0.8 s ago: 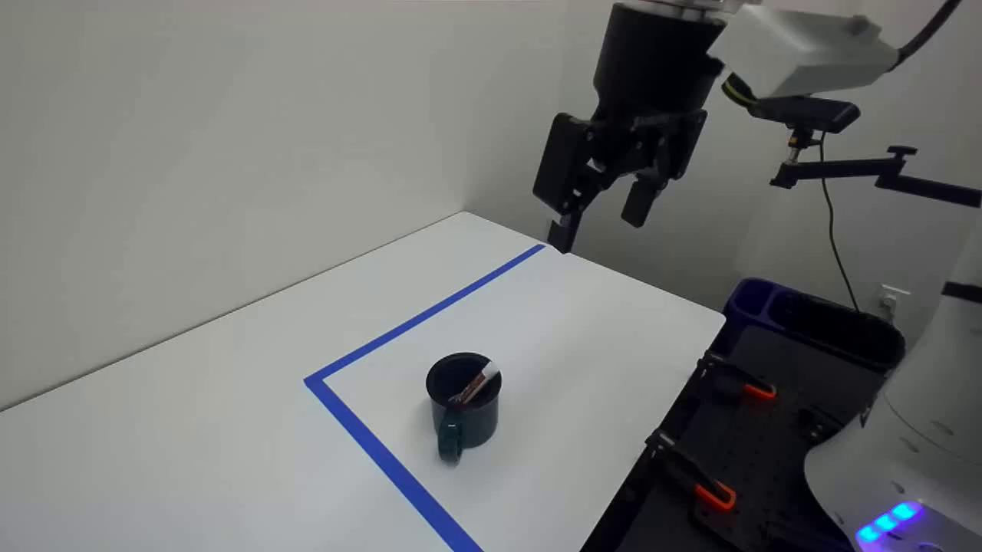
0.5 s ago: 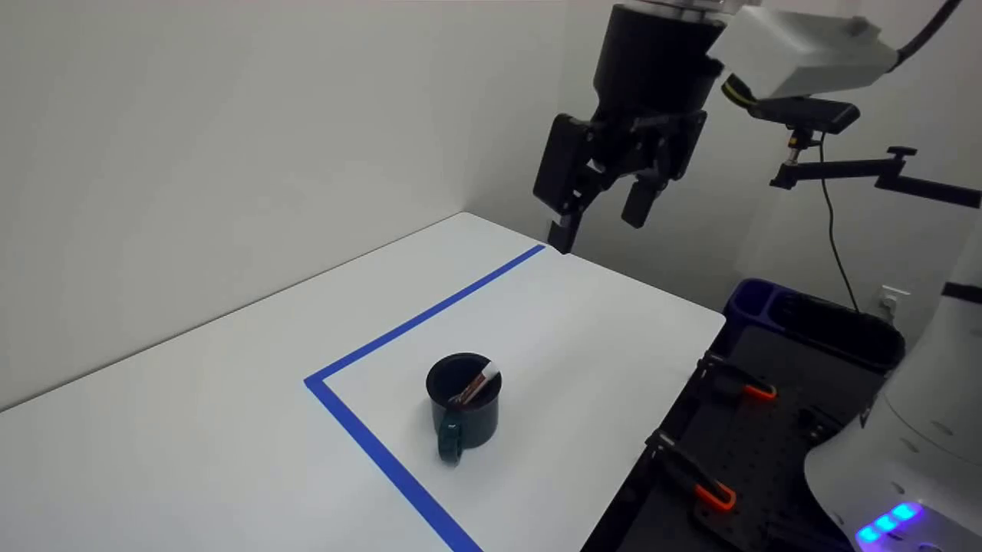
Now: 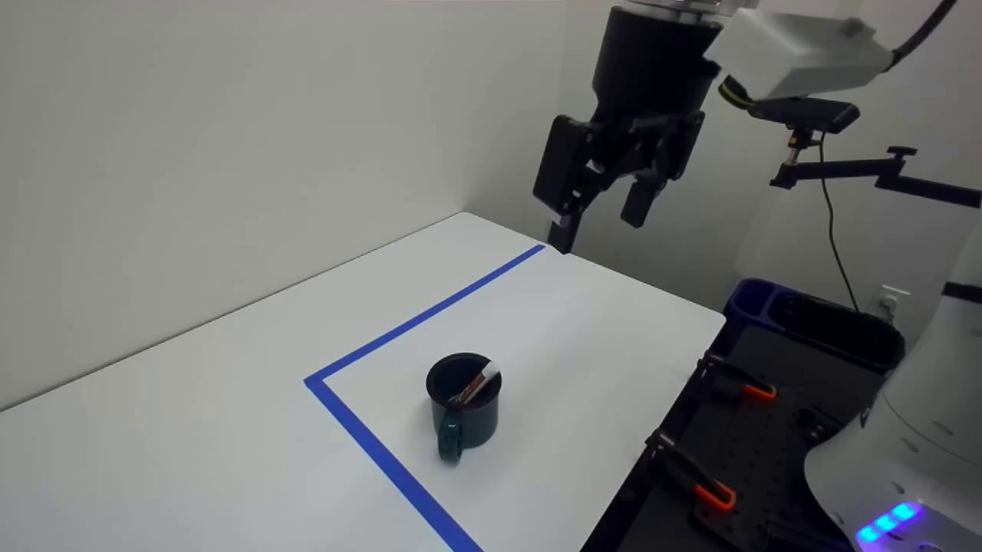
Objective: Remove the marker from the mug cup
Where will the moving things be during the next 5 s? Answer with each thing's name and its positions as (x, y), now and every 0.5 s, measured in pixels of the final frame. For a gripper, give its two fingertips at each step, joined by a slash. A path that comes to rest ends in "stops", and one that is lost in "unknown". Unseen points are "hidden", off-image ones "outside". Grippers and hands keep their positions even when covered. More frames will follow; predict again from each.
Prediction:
gripper: (624, 222)/(559, 245) (601, 211)/(547, 237) (557, 223)/(521, 261) (515, 258)/(498, 305) (482, 288)/(476, 334) (477, 320)/(474, 364) (479, 353)/(477, 383) (471, 353)/(466, 386) (462, 368)/(459, 386) (467, 375)/(463, 391) (470, 377)/(467, 393)

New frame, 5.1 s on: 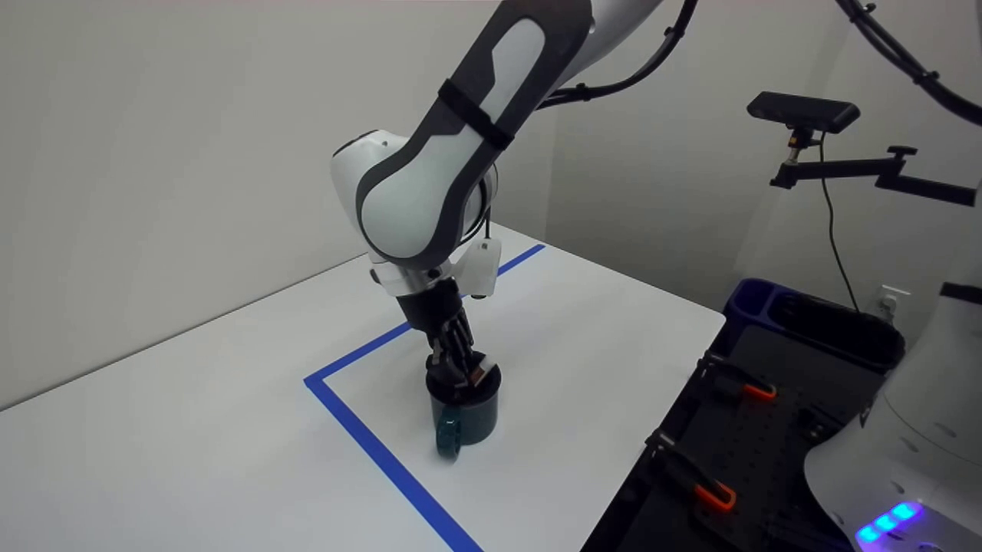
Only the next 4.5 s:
orange and white marker: (468, 383) (466, 382) (466, 366) (479, 328) (497, 302) (496, 332) (491, 357) (490, 371) (491, 381) (492, 392)
gripper: (472, 380)/(470, 395) (473, 382)/(471, 391) (472, 364)/(471, 372) (485, 327)/(485, 335) (501, 301)/(498, 307) (503, 332)/(499, 337) (498, 360)/(494, 366) (499, 360)/(493, 368) (502, 340)/(482, 362) (497, 304)/(473, 329)

